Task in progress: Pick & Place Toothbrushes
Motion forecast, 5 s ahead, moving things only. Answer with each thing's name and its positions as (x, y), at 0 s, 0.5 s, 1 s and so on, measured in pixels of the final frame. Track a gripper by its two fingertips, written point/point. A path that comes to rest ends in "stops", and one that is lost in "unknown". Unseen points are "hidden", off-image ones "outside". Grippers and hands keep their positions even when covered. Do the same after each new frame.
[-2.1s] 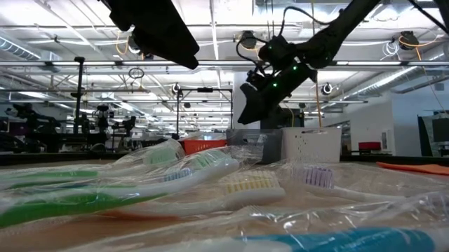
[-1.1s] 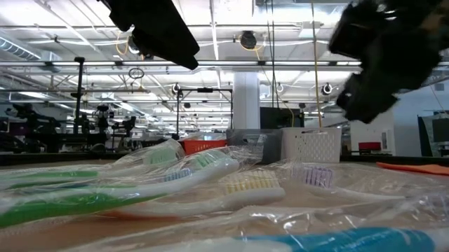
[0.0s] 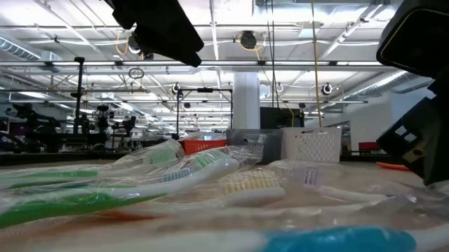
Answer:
wrapped purple and white toothbrush: (379, 195) (373, 194) (372, 194) (371, 195) (366, 196) (340, 186) stops
wrapped blue and white toothbrush: (274, 237) (282, 239) (284, 239) (290, 242) stops
robot's right gripper: outside/(429, 184) (404, 146)/(390, 154) (384, 163)/(375, 169) (392, 190)/(382, 195) (395, 198)/(395, 198) (343, 83)/(343, 83) (340, 73)/(338, 75) (336, 127)/(319, 145) (332, 154)/(315, 169) (332, 175)/(316, 184) (320, 180)/(320, 180)

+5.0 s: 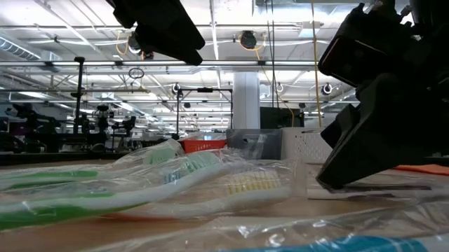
wrapped purple and white toothbrush: (338, 188) (329, 116) (320, 45) (310, 3) (298, 5) (287, 7) (251, 17) (216, 43) (206, 74) (205, 91) (204, 108)
robot's left gripper: (200, 62)/(201, 46) (212, 48)/(216, 29) (239, 17)/outside outside outside outside outside (215, 33)/(215, 32) (203, 64)/(203, 64) (199, 77)/(200, 77) (206, 103)/(206, 103)
robot's right gripper: (320, 180)/(320, 180) (295, 95)/(295, 95) outside outside outside outside outside (273, 8)/(275, 20) (276, 28)/(278, 39) stops

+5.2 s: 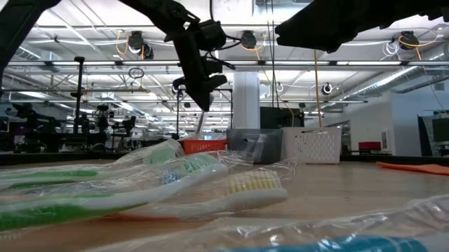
wrapped purple and white toothbrush: (203, 115) (202, 120) (202, 127) (202, 138) stops
wrapped green and white toothbrush: (84, 173) (84, 173) (84, 173) (84, 173) (84, 173) (84, 173) (84, 173) (84, 173) (104, 143) (123, 112) (152, 80)
robot's left gripper: (206, 110)/(206, 110) (204, 114)/(206, 114) (202, 113)/(209, 113) (205, 112)/(213, 111) (194, 108)/(201, 103) (165, 104)/(168, 95) (131, 122)/(133, 100) (121, 164)/(127, 141) (128, 178)/(132, 169) (158, 154)/(158, 153) (210, 52)/(210, 52)

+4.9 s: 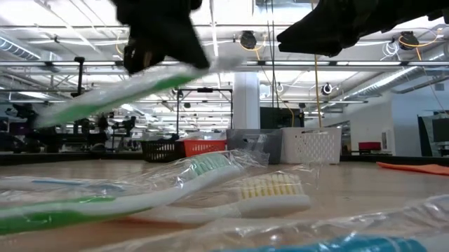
wrapped green and white toothbrush: (139, 88) (205, 47) (260, 16) (271, 26) (278, 34) (284, 52) (292, 76) (299, 99) (301, 99) (302, 99) (309, 104)
robot's left gripper: (202, 72)/(202, 72) outside outside outside outside (259, 6)/outside (245, 25)/(255, 6) (243, 31)/(254, 14) (246, 50)/(258, 36) (247, 59)/(260, 48) (247, 59)/(260, 48)
robot's right gripper: (278, 40)/(280, 49) (276, 19)/(276, 34) (276, 4)/(273, 22) (273, 11)/(272, 23) (274, 24)/(273, 25) (280, 34)/(280, 35) (288, 68)/(288, 69) (298, 96)/(298, 96) (299, 96)/(299, 96) (301, 99)/(301, 99) (304, 97)/(305, 97)

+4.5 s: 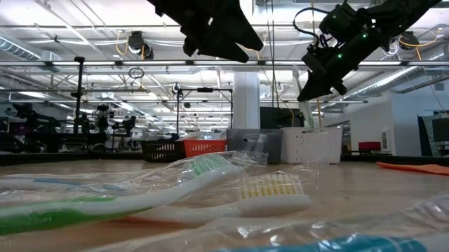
wrapped green and white toothbrush: (302, 99) (309, 104) (312, 123) hidden hidden hidden hidden hidden hidden hidden hidden
wrapped blue and white toothbrush: (291, 242) (291, 242) (291, 242) (291, 242) (291, 242) (291, 242) (291, 242) (291, 242) (291, 242) (250, 234) (229, 213)
robot's left gripper: (247, 59)/(260, 48) (247, 59)/(260, 48) (247, 59)/(259, 48) (247, 60)/(259, 48) (241, 66)/(254, 55) (233, 68)/(245, 56) (215, 70)/(224, 54) (213, 67)/(222, 49) stops
robot's right gripper: (301, 99)/(301, 99) (304, 97)/(305, 97) (313, 127)/(314, 127) (313, 130)/(317, 130) (311, 123)/(317, 123) (295, 99)/(298, 105) (310, 71)/(305, 85) (378, 59)/(356, 82) outside/(431, 153) outside outside

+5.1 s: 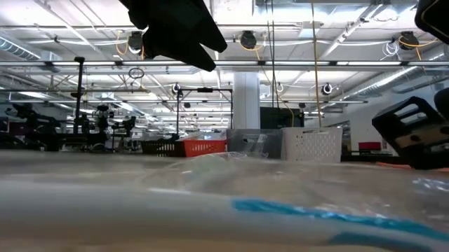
wrapped blue and white toothbrush: (228, 209) (270, 41) (237, 35) (215, 25) (210, 34) (217, 30) (226, 24) hidden hidden hidden (235, 4)
robot's left gripper: (213, 68)/(222, 49) (218, 62)/(227, 37) (226, 36)/outside (186, 63)/(189, 7) (178, 45)/(178, 41) (190, 52)/(190, 50) (232, 26)/(233, 25) outside outside outside outside
robot's right gripper: outside (402, 55)/(402, 55) (335, 44)/(335, 44) (304, 32)/(304, 32) (303, 40)/(303, 40) outside/(304, 5) outside outside outside outside outside

